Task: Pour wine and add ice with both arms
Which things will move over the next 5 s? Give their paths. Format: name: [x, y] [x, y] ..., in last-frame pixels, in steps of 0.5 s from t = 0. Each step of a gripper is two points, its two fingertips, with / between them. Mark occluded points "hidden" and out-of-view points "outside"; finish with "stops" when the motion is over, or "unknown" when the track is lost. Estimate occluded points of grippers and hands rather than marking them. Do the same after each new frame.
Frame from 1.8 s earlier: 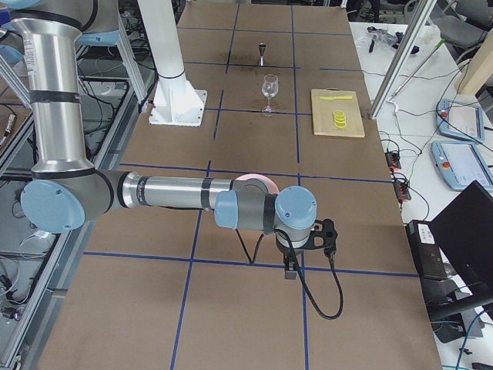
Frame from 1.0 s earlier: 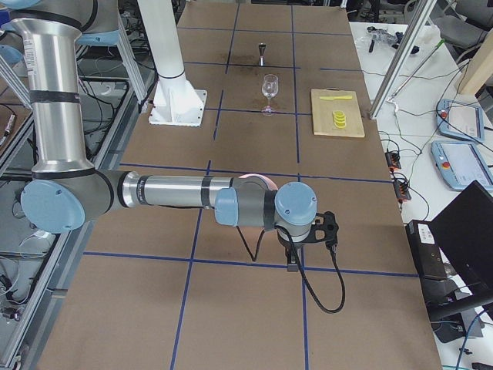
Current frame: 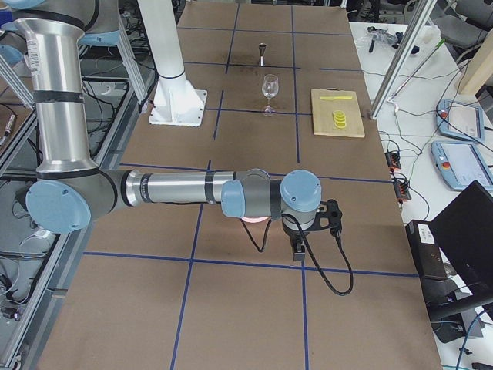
robot's left gripper: outside/[274, 5] [264, 13]/[265, 19] [253, 29]/[254, 35] [247, 38]/[249, 46] [252, 45]/[254, 53] [255, 50]/[257, 57] [257, 52]/[260, 59] [261, 50]/[263, 57] [262, 51]/[264, 57] [263, 54]/[264, 56] [264, 51]/[265, 53]
robot's right gripper: [294, 224]/[297, 253] [294, 221]/[297, 249] [299, 199]/[298, 226] [296, 171]/[292, 195] [288, 154]/[283, 176] [281, 146]/[276, 166] [280, 145]/[274, 164] [277, 142]/[271, 161] stops

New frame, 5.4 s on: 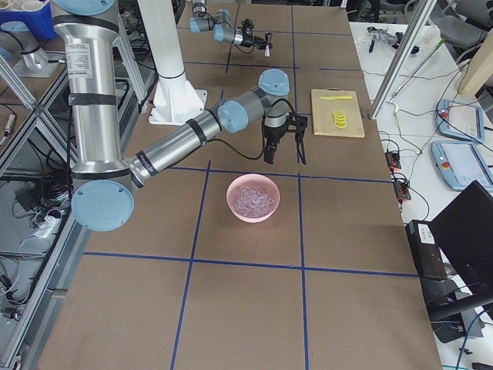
steel jigger: [268, 45] [276, 38] [282, 35] [283, 37] [282, 42] [279, 48] [274, 54] [271, 59] stops
robot's left gripper: [269, 45]/[270, 47] [279, 37]/[280, 38] [285, 34]/[286, 36] [286, 38]/[287, 40] [286, 44]/[286, 46] [282, 49]/[282, 52] [277, 57]/[276, 59] [273, 63]/[273, 66] [275, 60]/[274, 64] stops
robot's right gripper: [276, 143]/[270, 163] [272, 150]/[267, 170] [264, 163]/[260, 183] [258, 172]/[255, 192] [259, 178]/[255, 197] [259, 180]/[256, 200] stops

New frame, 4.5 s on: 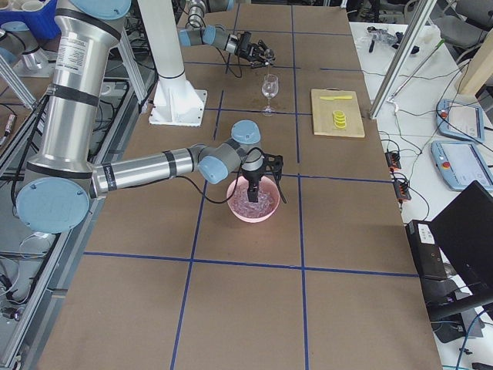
steel jigger: [268, 60] [268, 59] [267, 59] [267, 58] [267, 57] [267, 57] [268, 58] [268, 58] [268, 55] [269, 50] [269, 46]
robot's left gripper: [274, 59]/[273, 63] [274, 58]/[273, 62] [275, 57]/[274, 61] [275, 57]/[274, 61] [275, 57]/[274, 61] [276, 56]/[274, 60] [276, 58]/[275, 61] [276, 58]/[275, 62] [277, 56]/[276, 60] [279, 50]/[277, 54] [278, 44]/[276, 48]

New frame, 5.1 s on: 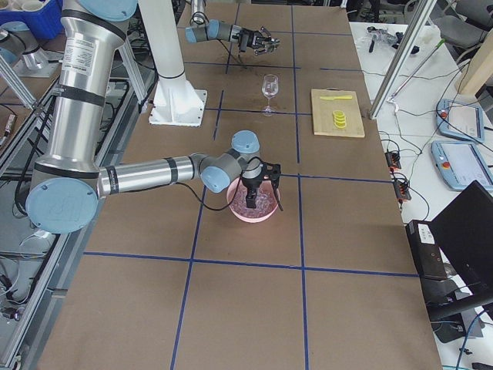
steel jigger: [269, 45] [269, 38] [268, 33] [267, 33] [267, 33] [268, 36] [268, 40] [268, 45] [267, 49] stops
clear ice cube: [252, 207] [252, 207] [254, 203] [255, 198] [257, 191] [259, 180] [261, 169] [263, 159] [265, 154] [267, 147] [271, 132]
robot's left gripper: [278, 43]/[276, 47] [277, 37]/[276, 41] [275, 32]/[274, 36] [275, 30]/[274, 34] [274, 31]/[273, 35] [273, 38]/[272, 42] [273, 42]/[272, 44] [271, 45]/[271, 47] [270, 50]/[269, 52] stops
robot's right gripper: [256, 187]/[253, 207] [257, 190]/[254, 206] [258, 194]/[256, 205] [258, 195]/[257, 201] [260, 186]/[259, 192] [265, 177]/[264, 183] [267, 163]/[266, 169] [267, 150]/[267, 157] [269, 146]/[269, 152] [272, 139]/[272, 146] [276, 123]/[276, 130]

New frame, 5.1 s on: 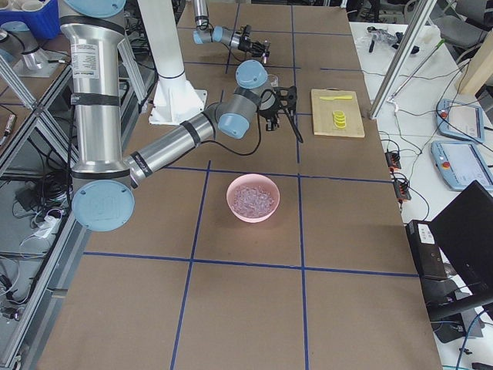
clear ice cube: [272, 129] [271, 121] [270, 112] [270, 111] [270, 110] [270, 106] [268, 100] [267, 92] [267, 81] stops
robot's left gripper: [268, 53]/[268, 55] [268, 54]/[267, 56] [267, 55]/[267, 57] [267, 55]/[266, 58] [265, 54]/[263, 61] [262, 54]/[259, 61] [257, 49]/[253, 56] [248, 50]/[244, 57] [247, 46]/[243, 53] [247, 43]/[243, 49] [247, 41]/[244, 47]
robot's right gripper: [277, 120]/[276, 126] [277, 108]/[277, 115] [275, 102]/[275, 109] [274, 100]/[274, 107] [274, 99]/[273, 106] [273, 96]/[273, 102] [271, 90]/[271, 96] [270, 79]/[271, 85] [267, 71]/[267, 76] [270, 68]/[270, 73] [271, 70]/[271, 75]

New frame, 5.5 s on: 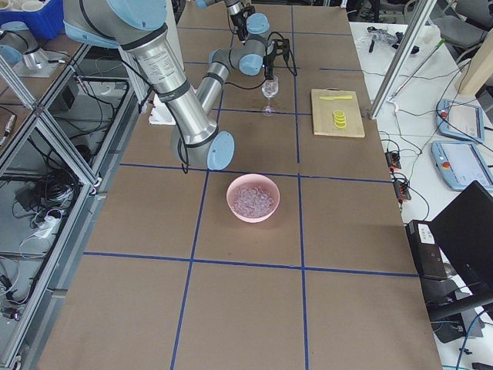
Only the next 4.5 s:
clear ice cube: [269, 79] [269, 84] [269, 89] stops
robot's left gripper: [248, 40]/[245, 46] [250, 36]/[247, 42] [260, 22]/[255, 29] [274, 5]/[269, 13] outside/[288, 2] outside outside outside outside outside
robot's right gripper: [271, 68]/[271, 78] [269, 65]/[269, 82] [278, 77]/[278, 93] [291, 102]/[295, 116] [297, 140]/[304, 155] [298, 181]/[306, 202] [292, 212]/[297, 236] [282, 221]/[283, 248] stops

